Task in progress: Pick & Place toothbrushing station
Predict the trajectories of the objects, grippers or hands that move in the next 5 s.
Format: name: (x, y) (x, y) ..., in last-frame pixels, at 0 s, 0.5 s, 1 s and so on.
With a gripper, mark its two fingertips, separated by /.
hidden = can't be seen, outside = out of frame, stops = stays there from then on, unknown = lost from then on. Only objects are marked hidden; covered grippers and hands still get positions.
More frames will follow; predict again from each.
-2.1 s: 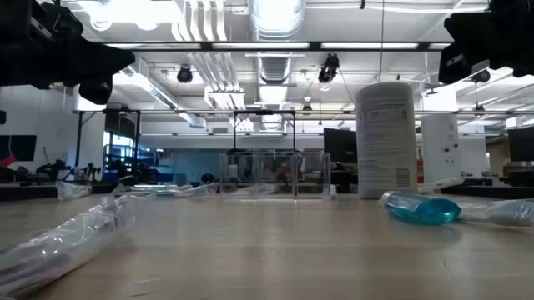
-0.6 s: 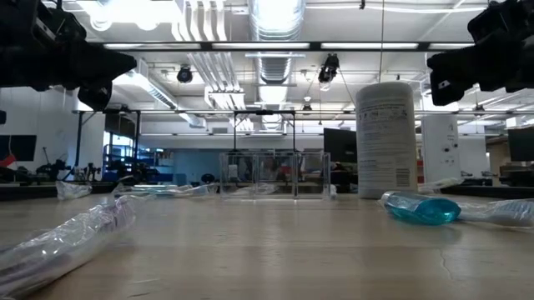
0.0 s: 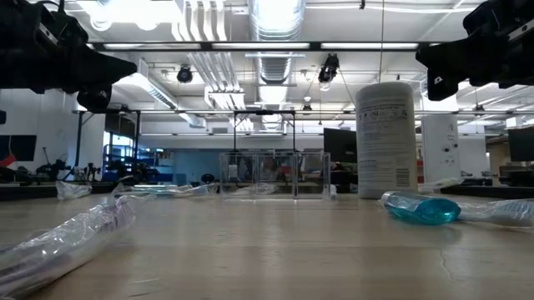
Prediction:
robot's left gripper: (135, 80)/(134, 79) (146, 21)/(146, 20) (145, 26)/(145, 25) (120, 24)/(118, 14) (51, 28)/outside outside outside outside outside outside outside

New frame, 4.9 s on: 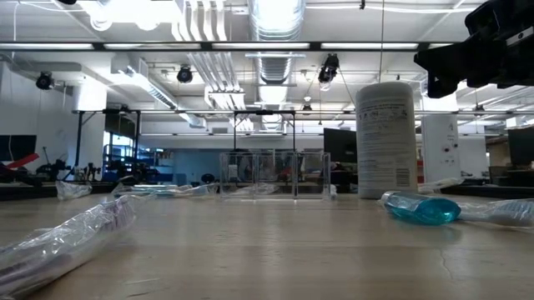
small blue mouthwash bottle: hidden hidden (82, 37) (106, 30) (101, 60) (137, 56) (213, 51) (261, 76) (268, 112) (266, 132) (267, 146)
robot's left gripper: outside outside (50, 15)/(40, 3) (104, 4)/outside (76, 70)/(68, 60) (126, 34)/(119, 23) (214, 16)/(214, 10) (255, 66)/(254, 63) (262, 94)/(259, 92) (262, 112)/(259, 111) (267, 132)/(264, 131)

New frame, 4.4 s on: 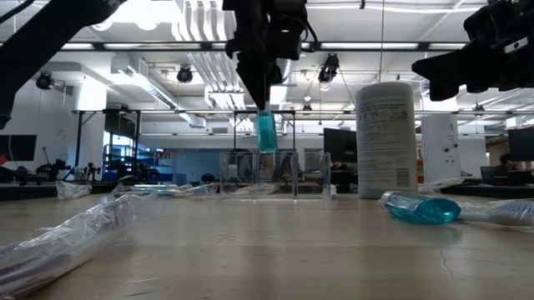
small blue mouthwash bottle: (266, 129) (267, 143) (267, 157) (268, 171) stops
robot's left gripper: (261, 110)/(258, 108) (267, 128)/(264, 126) (263, 149)/(260, 149) (265, 155)/(263, 155) (266, 158)/(263, 158) (270, 142)/(267, 141) (233, 53)/(229, 49) (169, 17)/(169, 16) (159, 60)/(159, 60) (156, 91)/(156, 91) (147, 103)/(148, 103)
robot's right gripper: (415, 66)/(413, 68) (415, 66)/(413, 67) (415, 66)/(413, 68) (415, 66)/(413, 68) (415, 66)/(413, 68) (415, 66)/(413, 67) (416, 74)/(414, 75) (417, 78)/(415, 79) (416, 77)/(415, 79) (416, 77)/(414, 78) (415, 70)/(414, 71)

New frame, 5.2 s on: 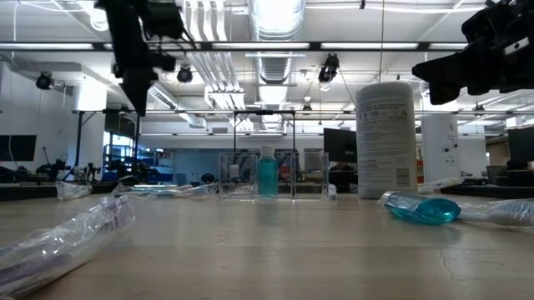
small blue mouthwash bottle: (155, 190) (155, 190) (155, 190) (157, 186) (159, 181) (161, 175) (177, 120) (192, 44) (194, 17) (198, 42) (202, 41)
robot's left gripper: (141, 116)/(141, 117) (160, 158)/(156, 159) (155, 174)/(150, 176) (146, 191)/(140, 195) (145, 196)/(143, 198) (149, 182)/(148, 183) (168, 126)/(168, 126) (189, 45)/(187, 42) (186, 32)/(180, 26) (186, 66)/(179, 60) (178, 61)/(170, 54)
robot's right gripper: (416, 70)/(414, 71) (417, 80)/(415, 82) (417, 83)/(415, 84) (417, 83)/(415, 84) (417, 83)/(415, 84) (417, 83)/(415, 84) (417, 80)/(415, 82) (414, 19)/(412, 21) outside outside outside

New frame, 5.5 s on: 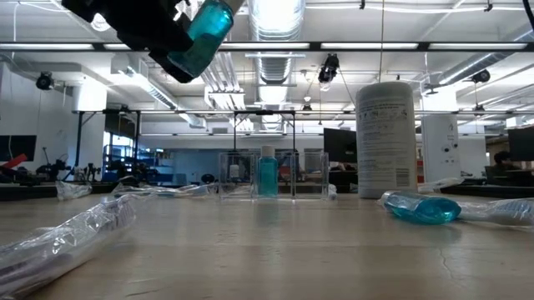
small blue mouthwash bottle: (205, 34) (211, 34) (217, 35) (229, 31) (252, 21) (265, 15) hidden hidden hidden (396, 0) (310, 22)
robot's left gripper: (195, 54)/(187, 47) (211, 51)/(203, 44) (211, 54)/(203, 47) (209, 57)/(201, 50) (213, 41)/(189, 15) (146, 42)/(129, 23) (130, 57)/(130, 57) (132, 36)/(131, 36) (133, 33)/(132, 32) (133, 44)/(133, 43) (133, 49)/(132, 47)
robot's right gripper: outside outside (251, 4)/(237, 5) (248, 9)/(239, 9) outside outside outside outside outside outside outside

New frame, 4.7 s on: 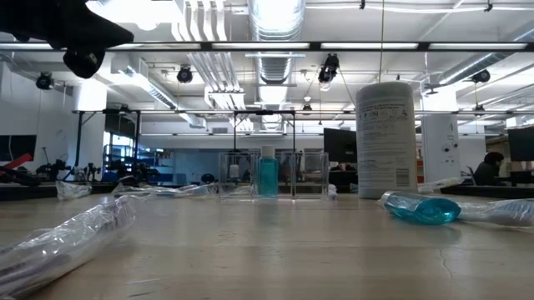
small blue mouthwash bottle: hidden (310, 22) (285, 77) (265, 122) (265, 129) (267, 151) (267, 168) (266, 171) (265, 172) (269, 172) (271, 174)
robot's left gripper: (133, 49)/(132, 48) (133, 49)/(132, 48) (131, 56)/(130, 55) (129, 61)/(128, 60) (128, 62)/(128, 61) (128, 62)/(128, 61) (129, 62)/(128, 61) (129, 65)/(129, 64) stops
robot's right gripper: outside (313, 5)/(313, 10) (273, 68)/(272, 72) (267, 106)/(267, 108) (265, 110)/(265, 113) (267, 133)/(266, 135) (267, 149)/(267, 151) (266, 152)/(265, 153) (266, 156)/(265, 157) (267, 148)/(267, 151) (267, 76)/(267, 82)

